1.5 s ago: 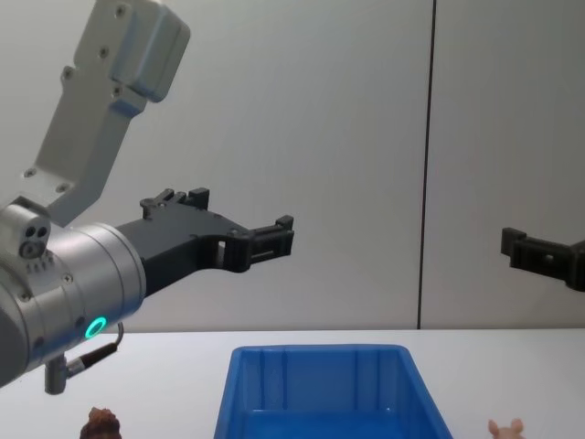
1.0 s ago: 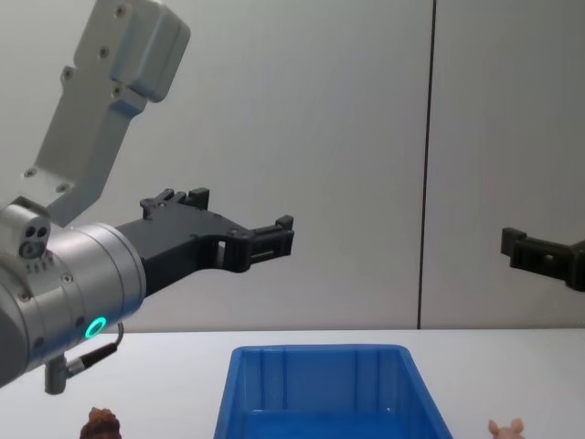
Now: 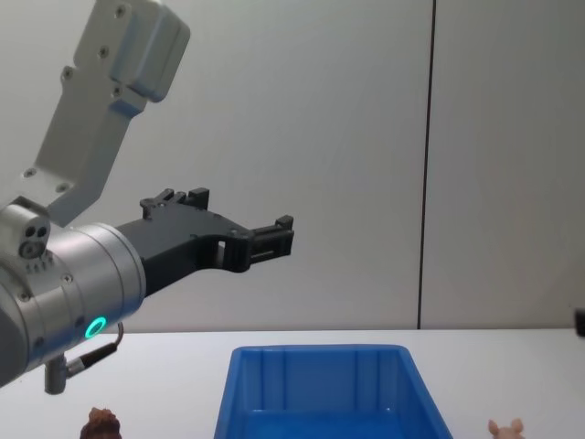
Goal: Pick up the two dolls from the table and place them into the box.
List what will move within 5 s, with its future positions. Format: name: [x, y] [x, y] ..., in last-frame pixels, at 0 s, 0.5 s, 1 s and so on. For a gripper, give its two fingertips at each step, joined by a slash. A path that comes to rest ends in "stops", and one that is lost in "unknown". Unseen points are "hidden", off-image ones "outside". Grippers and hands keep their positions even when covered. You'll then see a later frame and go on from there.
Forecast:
blue toy figure: hidden hidden hidden hidden hidden [581, 391] [532, 338] [475, 318] hidden hidden hidden
right gripper: [581, 322]/[583, 293] outside outside outside outside [583, 416]/[583, 393] [521, 359]/[552, 340] [431, 353]/[472, 329] [348, 388]/[395, 349] [384, 377]/[441, 335] [436, 393]/[499, 351]

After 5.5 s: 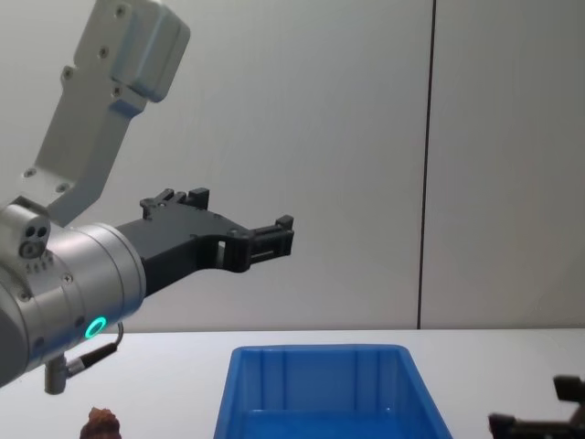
pink toy pig: hidden [506, 434] [506, 434] [490, 384] [473, 334] [456, 284] hidden hidden hidden hidden hidden
left gripper: [200, 196]/[285, 223] [200, 196]/[285, 223] [200, 196]/[285, 223] [200, 196]/[285, 223] [200, 196]/[285, 223] [200, 196]/[285, 223] [200, 196]/[285, 223] [200, 196]/[285, 223] [188, 203]/[274, 230] [168, 215]/[256, 241] [106, 274]/[202, 296]
right gripper: [499, 426]/[565, 388] [575, 437]/[583, 408] outside outside outside [455, 307]/[495, 292] [425, 333]/[475, 310] [394, 359]/[454, 328] [413, 379]/[477, 343] [464, 396]/[528, 357] [490, 404]/[553, 364]

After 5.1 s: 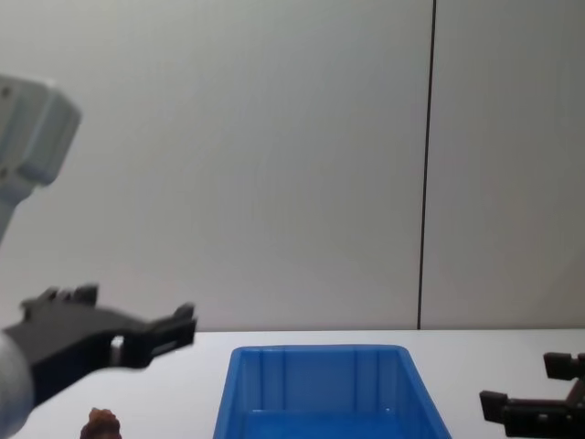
brown toy lion: [101, 429] [101, 429] [101, 429] [101, 429] [101, 428] [106, 427] [123, 413] [153, 369] [232, 318] [298, 357] [320, 430]
left gripper: [88, 293]/[186, 313] [20, 399]/[124, 418] outside outside outside outside outside [132, 387]/[176, 395] [208, 313]/[254, 323] [253, 288]/[314, 305] [251, 273]/[335, 295]

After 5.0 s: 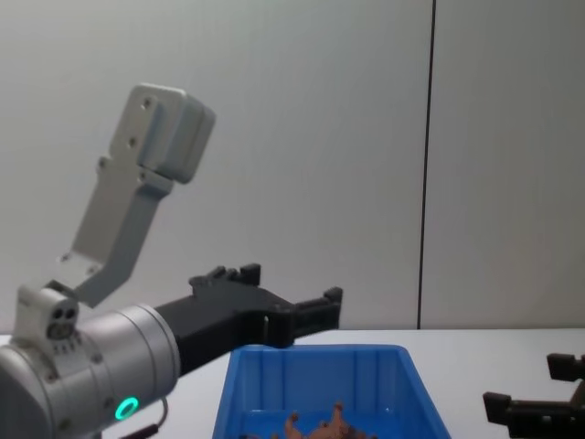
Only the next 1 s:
left gripper: [251, 273]/[335, 295] [191, 245]/[275, 271] [154, 230]/[239, 259]

